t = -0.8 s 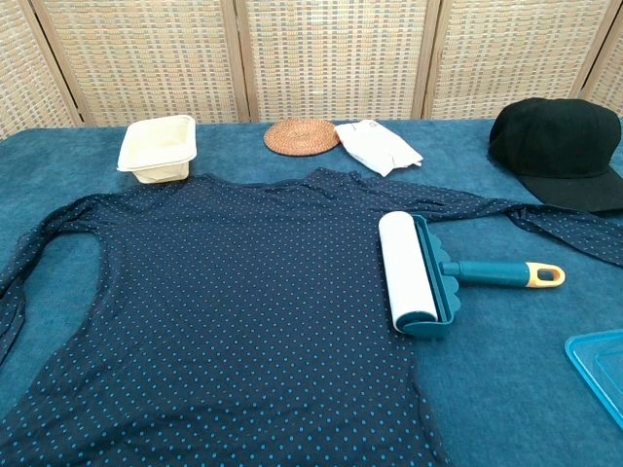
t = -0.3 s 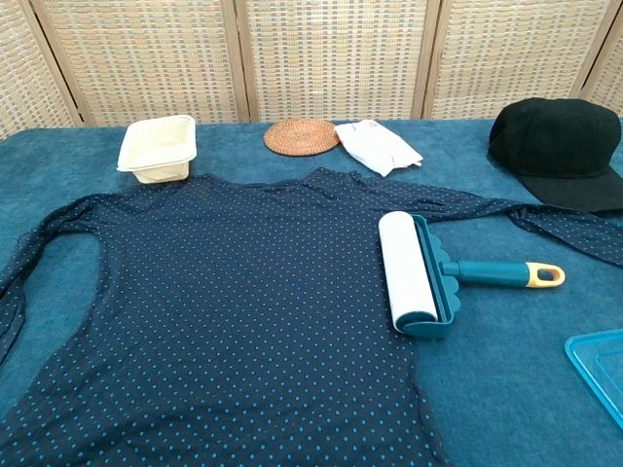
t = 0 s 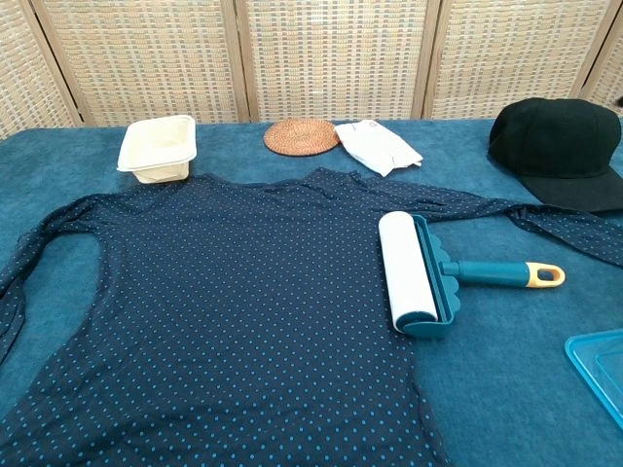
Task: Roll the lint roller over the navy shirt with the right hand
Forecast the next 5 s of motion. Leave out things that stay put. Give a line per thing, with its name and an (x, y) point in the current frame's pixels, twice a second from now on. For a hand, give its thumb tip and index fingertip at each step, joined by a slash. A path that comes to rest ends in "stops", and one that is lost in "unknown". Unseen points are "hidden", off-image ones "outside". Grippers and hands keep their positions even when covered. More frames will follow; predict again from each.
teal and white lint roller: (444, 275) (444, 275) (444, 275) (445, 275) (433, 259) (379, 233) (346, 215) (375, 227) (322, 255) (269, 289) (335, 257)
five-fingered robot hand: outside (541, 269)/(507, 223) (510, 281)/(485, 249) (507, 290)/(486, 259) (498, 266)/(481, 240) (445, 218)/(424, 197) (409, 180)/(383, 165) (433, 184)/(401, 174) (381, 212)/(349, 204) (329, 249)/(295, 242) (393, 214)/(359, 207)

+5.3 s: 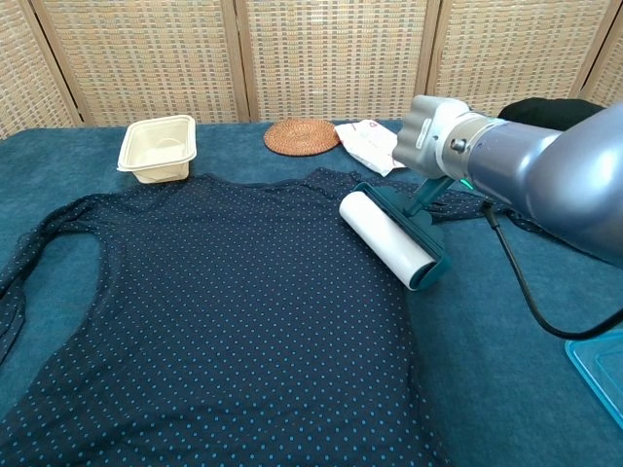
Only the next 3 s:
teal and white lint roller: (406, 224) (337, 261) (279, 298) (341, 267) (408, 234) (404, 243) (404, 243)
five-fingered robot hand: (461, 181)/(431, 175) (392, 221)/(363, 216) (335, 261)/(304, 256) (396, 229)/(365, 222) (469, 195)/(438, 183) (533, 156)/(454, 73) outside

